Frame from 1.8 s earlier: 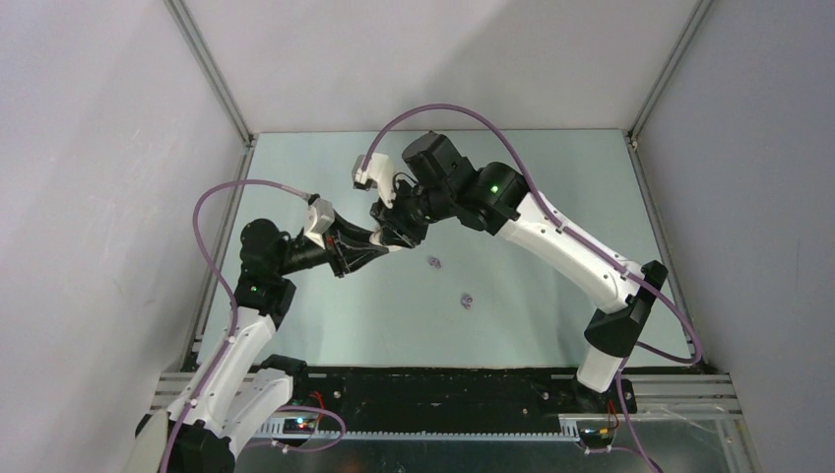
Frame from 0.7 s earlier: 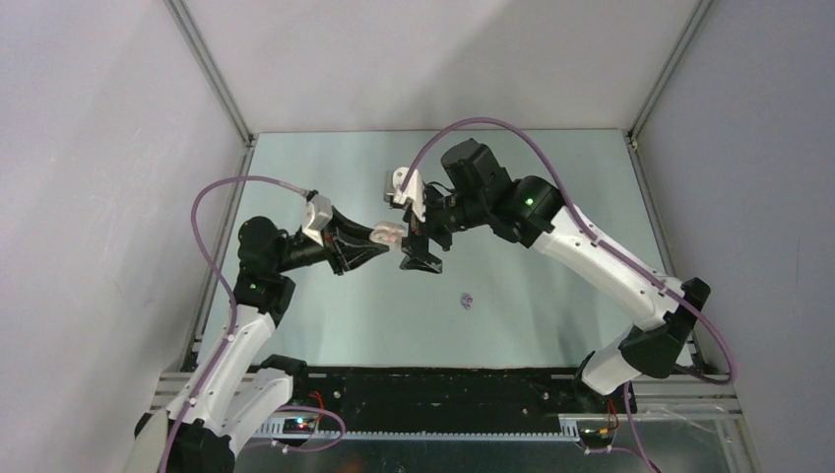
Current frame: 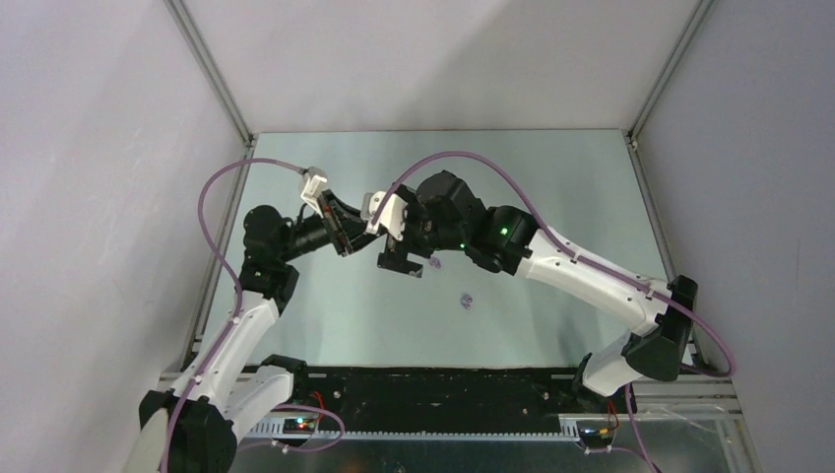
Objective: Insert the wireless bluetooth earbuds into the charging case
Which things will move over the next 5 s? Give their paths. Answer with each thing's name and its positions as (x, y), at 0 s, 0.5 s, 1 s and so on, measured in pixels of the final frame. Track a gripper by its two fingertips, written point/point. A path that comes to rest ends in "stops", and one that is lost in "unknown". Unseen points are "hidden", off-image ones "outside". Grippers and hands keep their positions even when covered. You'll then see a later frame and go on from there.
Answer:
purple charging case: hidden (534, 229) (534, 229) (534, 229) (534, 229) (534, 229) (534, 229) (524, 223) (484, 198) (450, 206) (435, 216)
robot's left gripper: (386, 221)/(389, 225) (383, 220)/(387, 222) (376, 239)/(381, 236) (364, 246)/(382, 236) (309, 187)/(344, 186) (322, 175)/(349, 180) (352, 166)/(374, 177) (355, 167)/(376, 181) (377, 174)/(388, 210) (420, 189)/(413, 216) (435, 204)/(428, 224)
robot's right gripper: (388, 259)/(396, 214) (434, 228)/(449, 185) (464, 246)/(485, 219) (479, 234)/(504, 215) (506, 220)/(533, 213) (524, 213)/(543, 213) (526, 236)/(548, 224) (526, 230)/(538, 221) (473, 199)/(478, 192) (441, 219)/(438, 208) (434, 230)/(430, 218)

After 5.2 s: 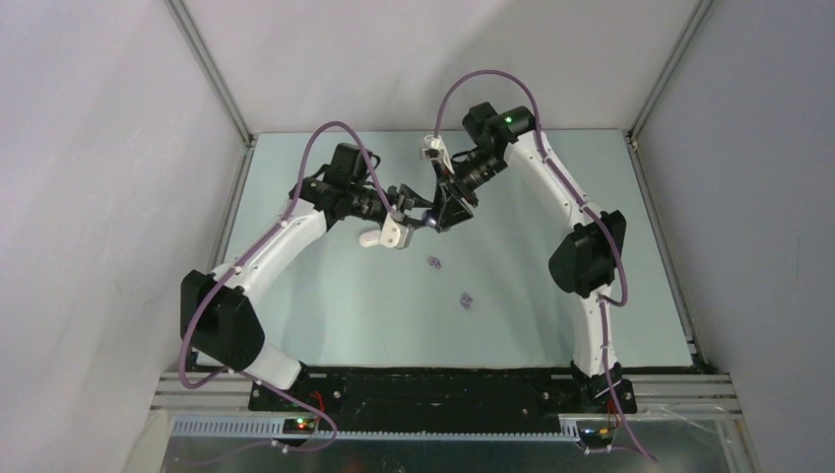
purple charging case: (432, 218) (432, 217) (429, 194) (418, 177) (416, 173) (413, 167) (409, 160) (407, 155) (409, 155) (413, 155) (414, 151)
robot's left gripper: (436, 208)/(431, 224) (440, 212)/(437, 220) (425, 190)/(426, 200) (416, 177)/(418, 186) (418, 177)/(420, 185) (405, 158)/(412, 176) (410, 153)/(414, 173) (413, 158)/(415, 167) stops
robot's right gripper: (436, 229)/(432, 216) (437, 225)/(434, 213) (459, 193)/(463, 168) (429, 182)/(431, 164) (423, 183)/(423, 171) (426, 161)/(427, 154) (416, 158)/(417, 151) (413, 160)/(414, 153) (411, 165)/(414, 148) (420, 146)/(425, 132) (427, 140)/(432, 126)

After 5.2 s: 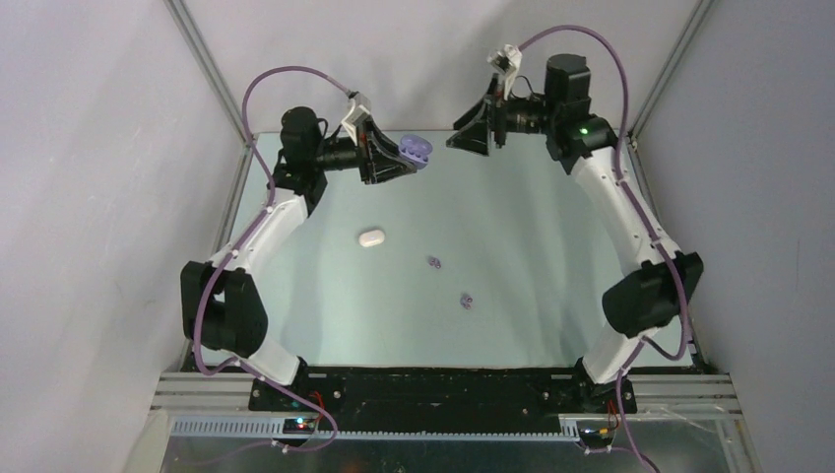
purple charging case: (415, 150) (403, 157) (386, 164) (377, 166) (375, 167) (374, 167) (374, 167) (382, 168) (393, 168) stops
purple earbud: (466, 301) (466, 301) (466, 301) (466, 301) (468, 302) (470, 303) (474, 298) (457, 254) (431, 191) (408, 157) (402, 161)
robot's left gripper: (415, 160)/(417, 167) (405, 165)/(408, 170) (385, 173)/(390, 177) (379, 175)/(384, 179) (378, 177)/(383, 180) (377, 177)/(382, 180) (377, 178)/(382, 181) (383, 176)/(387, 180) (402, 179)/(406, 184) (403, 178)/(406, 182) (399, 172)/(402, 177)
robot's right gripper: (446, 142)/(452, 127) (470, 233)/(470, 224) (458, 279)/(454, 272) (459, 294)/(455, 289) (463, 305)/(459, 301) (469, 305)/(466, 302) (474, 302)/(474, 302) (446, 224)/(446, 224) (428, 146)/(428, 146) (410, 147)/(410, 147) (402, 153)/(402, 153)

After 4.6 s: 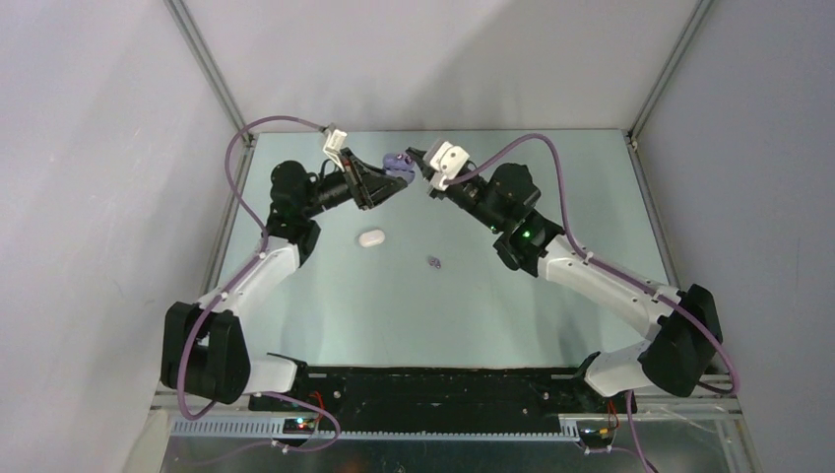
purple earbud: (404, 159) (401, 161) (398, 163) (398, 163) (397, 163) (396, 163) (397, 165) (400, 169) (401, 174) stops
robot's right gripper: (407, 149)/(407, 149) (401, 153)/(401, 153) (401, 154)/(401, 154) (402, 155)/(402, 155) (402, 155)/(402, 155) (401, 154)/(401, 154) (402, 156)/(408, 147) (404, 166)/(413, 151) (412, 180)/(430, 149) (401, 172)/(421, 150) (402, 175)/(419, 159)

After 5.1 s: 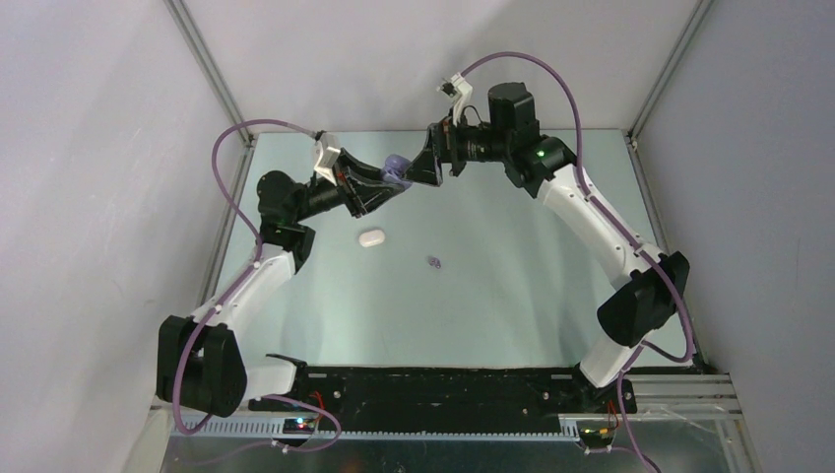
robot's right gripper: (403, 174)/(419, 159) (406, 177)/(422, 163) (403, 174)/(421, 161) (403, 171)/(423, 159) (410, 176)/(422, 163) (397, 162)/(416, 149) (395, 155)/(419, 143) (400, 163)/(422, 152) (404, 164)/(419, 151) (401, 169)/(415, 154) (398, 172)/(413, 157)

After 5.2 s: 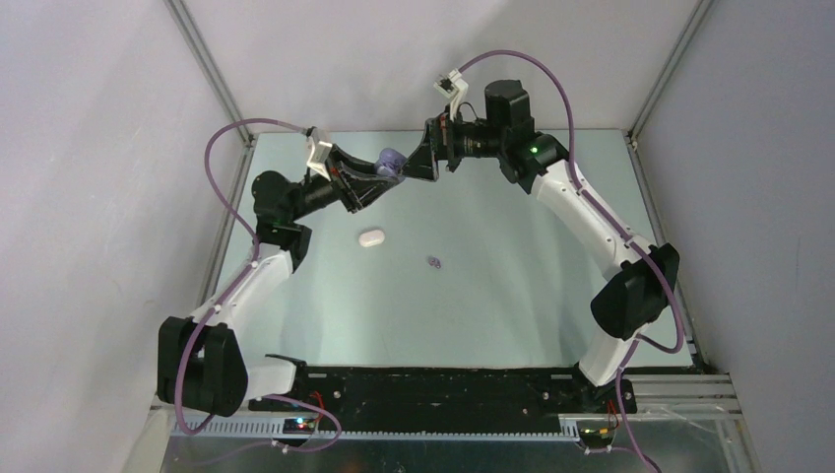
purple charging case: (390, 165) (389, 163) (390, 165) (390, 165) (390, 164) (387, 163) (367, 161) (360, 170) stops
purple earbud: (395, 172) (394, 172) (395, 174) (395, 174) (395, 174) (392, 172) (372, 169) (366, 178) stops
robot's left gripper: (393, 171)/(397, 178) (392, 170)/(396, 177) (393, 171)/(396, 178) (393, 172)/(396, 178) (392, 170)/(395, 177) (392, 170)/(395, 176) (371, 168)/(375, 173) (361, 176)/(366, 181) stops
robot's right gripper: (398, 171)/(414, 156) (398, 169)/(415, 156) (399, 166)/(419, 154) (400, 171)/(421, 159) (408, 177)/(425, 164) (440, 213)/(448, 193) (447, 256)/(450, 249) (440, 248)/(443, 243) (437, 263)/(439, 258) stops

